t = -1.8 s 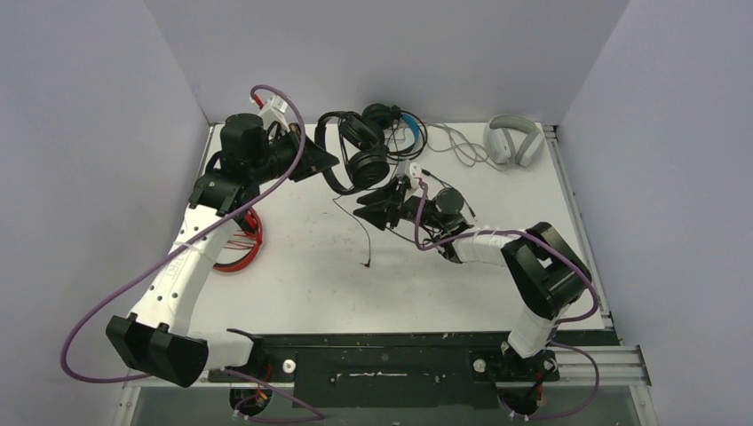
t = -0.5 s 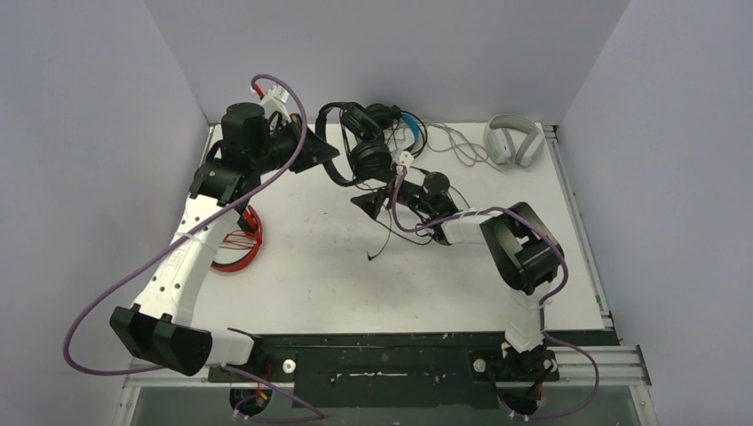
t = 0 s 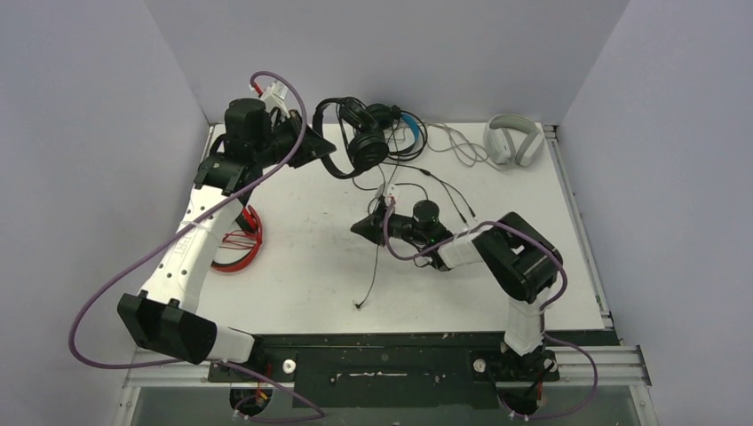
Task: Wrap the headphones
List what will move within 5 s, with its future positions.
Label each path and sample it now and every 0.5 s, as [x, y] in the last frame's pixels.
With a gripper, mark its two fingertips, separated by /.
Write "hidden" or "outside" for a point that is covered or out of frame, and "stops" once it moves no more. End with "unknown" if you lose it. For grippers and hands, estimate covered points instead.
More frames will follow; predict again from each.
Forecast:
small black headphones: [351, 138] [337, 128] [316, 161] [342, 220] [359, 232] [370, 228] [377, 224] [378, 202] [379, 189] stops
robot's left gripper: [333, 148]/[335, 147] [305, 142]/[307, 141] [273, 162]/[276, 162] [312, 196]/[314, 198] [334, 212]/[336, 214] [346, 210]/[348, 212] [355, 208]/[357, 210] [353, 191]/[356, 192] [354, 180]/[357, 181] stops
robot's right gripper: [351, 228]/[351, 226] [325, 265]/[326, 262] [335, 247]/[336, 245] [381, 210]/[383, 208] [396, 211]/[399, 208] [388, 207]/[391, 201] [378, 208]/[382, 200] [386, 211]/[392, 200] [383, 214]/[391, 199] [392, 213]/[405, 191] [405, 202]/[407, 199]

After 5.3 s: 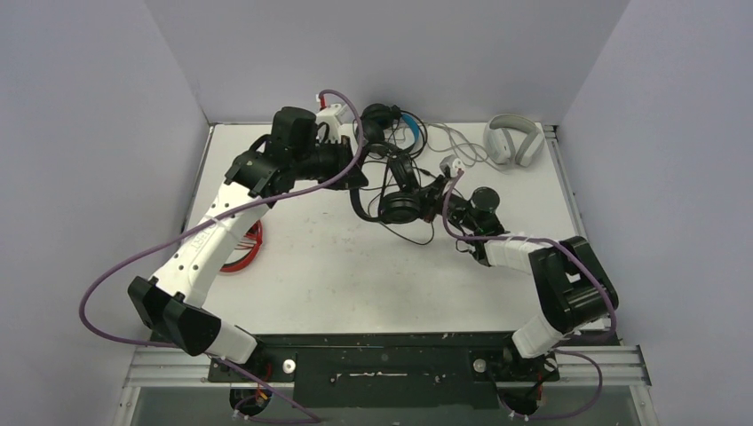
small black headphones: [386, 184] [375, 170] [367, 170] [364, 169] [362, 174] [359, 183] [341, 188] [305, 186] [280, 184] stops
red headphones: [232, 237] [232, 237] [232, 237] [232, 237] [232, 237] [232, 237] [232, 237] [232, 237] [227, 238] [217, 243] [212, 246]
robot's left gripper: [366, 181]/[368, 182] [358, 178]/[360, 178] [339, 181]/[342, 180] [341, 180]/[343, 178] [339, 187]/[341, 186] [335, 197]/[338, 196] [318, 201]/[320, 200] [275, 205]/[277, 203] [256, 206]/[258, 204] [239, 206]/[268, 190] [282, 200]/[315, 191]
robot's right gripper: [398, 197]/[399, 196] [366, 228]/[367, 226] [354, 215]/[356, 214] [346, 186]/[349, 186] [349, 176]/[354, 180] [342, 174]/[358, 193] [355, 184]/[367, 192] [409, 198]/[411, 198] [419, 211]/[421, 212] [433, 205]/[436, 206] [462, 173]/[484, 181]

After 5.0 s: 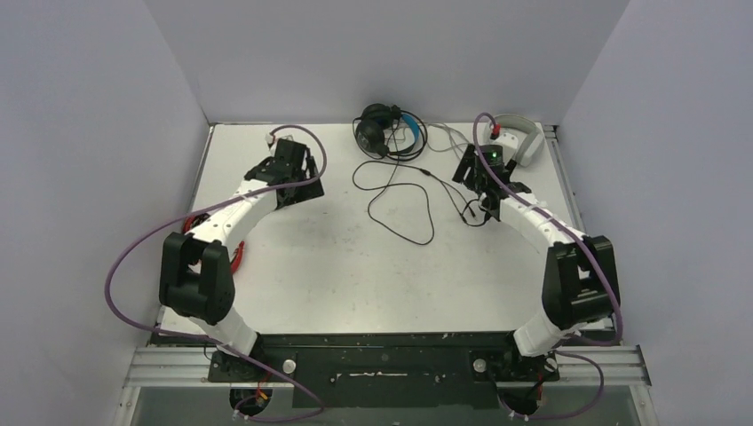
white headphones: [513, 141] [513, 141] [513, 141] [504, 151] [472, 180] [405, 241] [388, 251] [372, 268] [358, 285] stops
black and blue headphones: [389, 132] [389, 132] [389, 132] [390, 136] [388, 143] [380, 153] stops
robot's left gripper: [281, 203]/[315, 194] [303, 225]/[335, 218] [311, 221]/[344, 219] [299, 201]/[333, 199] [325, 207]/[354, 212] [329, 201]/[356, 208] [345, 227]/[371, 238] [352, 233]/[354, 234] [330, 230]/[353, 239] [309, 269]/[341, 276] [315, 278]/[323, 279]
robot's right gripper: [462, 173]/[486, 182] [486, 153]/[517, 159] [485, 139]/[516, 139] [494, 162]/[510, 162] [423, 191]/[440, 182] [394, 278]/[403, 263] [381, 291]/[388, 274] [366, 287]/[384, 249] [409, 203]/[443, 190] [404, 210]/[436, 199] [404, 191]/[436, 189]

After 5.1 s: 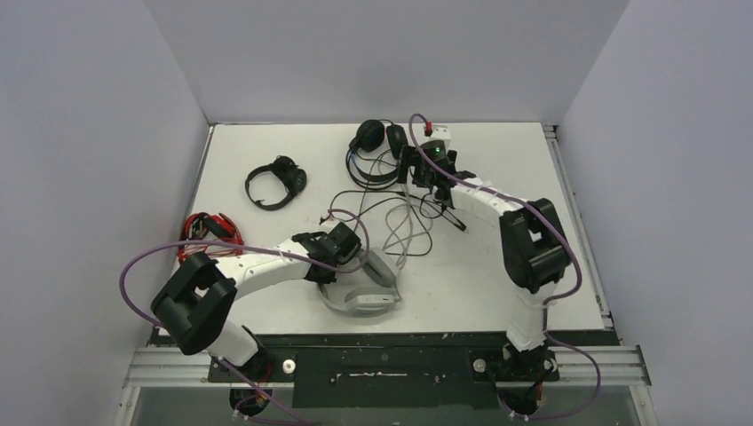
white headphones: [359, 281] [347, 257] [316, 217] [266, 197] [270, 194] [266, 190] [264, 190] [265, 191] [267, 193] [266, 194] [256, 185]
black and blue headphones: [379, 153] [400, 146] [435, 133] [505, 134] [500, 147] stops
robot's left gripper: [316, 276]/[320, 276] [317, 250]/[321, 252] [267, 207]/[272, 208] [190, 196]/[196, 195] [215, 190]/[220, 190] [208, 185]/[213, 184] [204, 187]/[209, 186] [206, 188]/[211, 187] [208, 188]/[213, 187] [206, 189]/[211, 189] [151, 191]/[156, 190]
robot's right gripper: [402, 174]/[433, 176] [393, 155]/[417, 165] [434, 153]/[439, 157] [551, 150]/[555, 156] [493, 166]/[519, 178] [411, 190]/[438, 190] [395, 216]/[407, 214] [385, 221]/[399, 219] [382, 227]/[392, 225] [384, 196]/[386, 196] [540, 114]/[543, 115]

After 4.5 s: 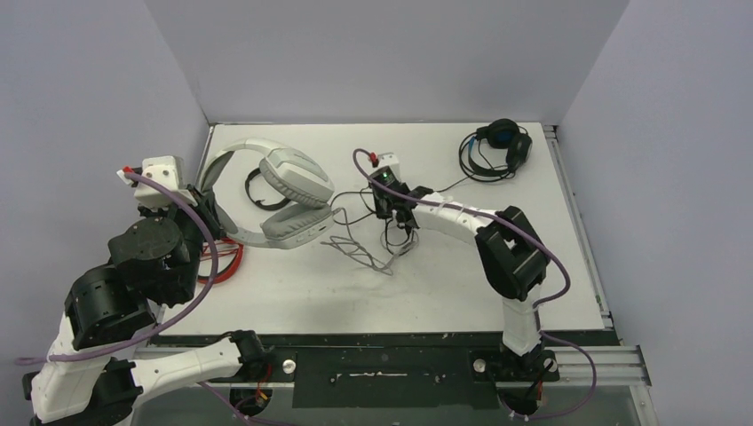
white headphones: [267, 194] [257, 186] [247, 177] [239, 171] [240, 171] [245, 173] [250, 169] [252, 158] [254, 147] [284, 155] [313, 163]
robot's left gripper: [207, 189]/[212, 189] [156, 191]/[161, 190] [134, 188]/[139, 186] [174, 176]/[179, 174] [178, 175]/[183, 174] [182, 176]/[188, 175] [195, 173]/[201, 172] [189, 152]/[195, 151] [188, 145]/[193, 144] [212, 174]/[217, 173] [283, 158]/[287, 158]
robot's right gripper: [384, 206]/[386, 206] [528, 114]/[531, 115] [508, 138]/[537, 147] [395, 215]/[412, 207] [389, 231]/[395, 227] [464, 200]/[487, 200] [375, 238]/[390, 219] [352, 272]/[361, 253] [336, 258]/[338, 254] [455, 192]/[458, 192] [465, 212]/[468, 212]

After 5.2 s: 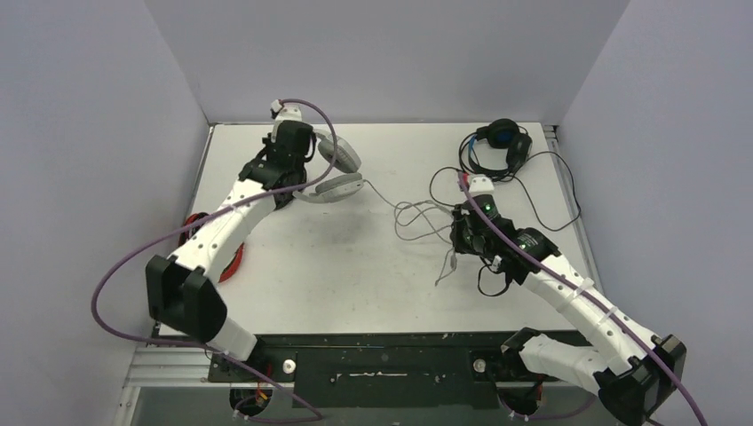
white headphones: [325, 166] [353, 164] [339, 168] [339, 168] [339, 168] [339, 168] [339, 168] [339, 168] [354, 169] [388, 172] [398, 172]
robot's left gripper: [280, 164]/[283, 164] [315, 165]/[318, 165] [304, 163]/[318, 162] [338, 197]/[361, 199] [362, 206]/[383, 210] [375, 218]/[392, 225] [374, 220]/[376, 221] [367, 223]/[369, 224] [351, 219]/[353, 220] [247, 173]/[250, 173] [342, 230]/[361, 241]
robot's right gripper: [452, 237]/[455, 236] [423, 296]/[439, 289] [428, 260]/[442, 259] [419, 225]/[429, 224] [416, 228]/[417, 227] [416, 226]/[418, 226] [422, 213]/[432, 213] [375, 201]/[391, 197] [396, 197]/[398, 197] [451, 172]/[453, 172] [432, 182]/[434, 182]

